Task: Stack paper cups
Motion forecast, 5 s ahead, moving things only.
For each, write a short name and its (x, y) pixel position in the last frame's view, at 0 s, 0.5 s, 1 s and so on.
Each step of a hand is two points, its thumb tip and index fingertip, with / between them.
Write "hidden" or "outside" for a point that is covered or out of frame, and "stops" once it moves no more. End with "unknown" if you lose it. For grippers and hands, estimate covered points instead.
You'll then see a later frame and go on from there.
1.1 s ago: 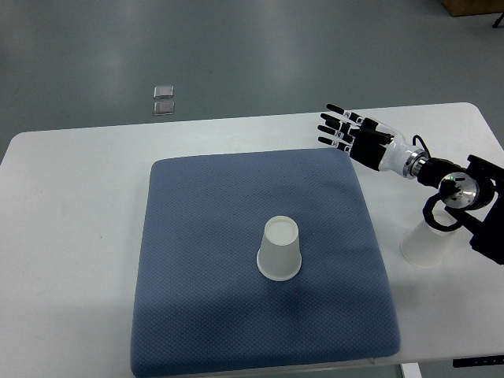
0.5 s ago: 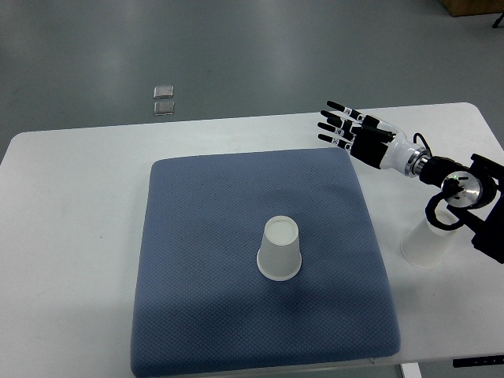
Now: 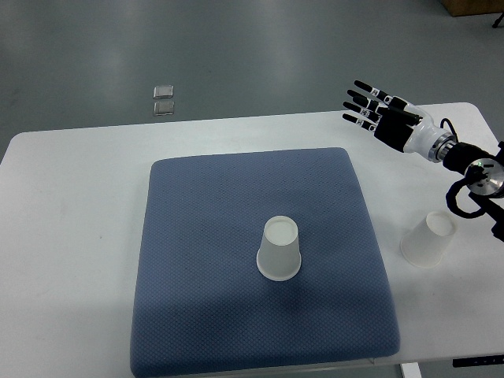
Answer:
white paper cup: (428, 239) (428, 239) (428, 239) (428, 239) (428, 239) (428, 239) (428, 239) (427, 237) (423, 233) (418, 230) (381, 205)
five-fingered robot hand: (377, 110)/(355, 82) (406, 107)/(383, 75) (400, 126)/(393, 86) (429, 170)/(405, 123) (439, 206)/(409, 157) (444, 239)/(410, 191) (445, 253)/(409, 206) (440, 249)/(408, 211) (434, 244)/(407, 214) (428, 241)/(403, 215) (392, 215)/(365, 190)

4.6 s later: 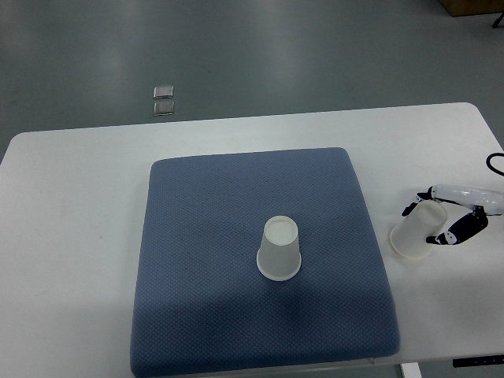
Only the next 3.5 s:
white paper cup: (417, 230) (373, 199) (330, 179) (300, 197) (287, 207) (283, 216) (281, 235) (280, 246)
five-fingered robot hand: (427, 240)/(402, 215) (384, 210)/(356, 184) (343, 189)/(311, 164) (316, 206)/(280, 185) (304, 215)/(266, 196) (301, 225)/(260, 203) (308, 203)/(261, 158) (310, 156)/(290, 107)

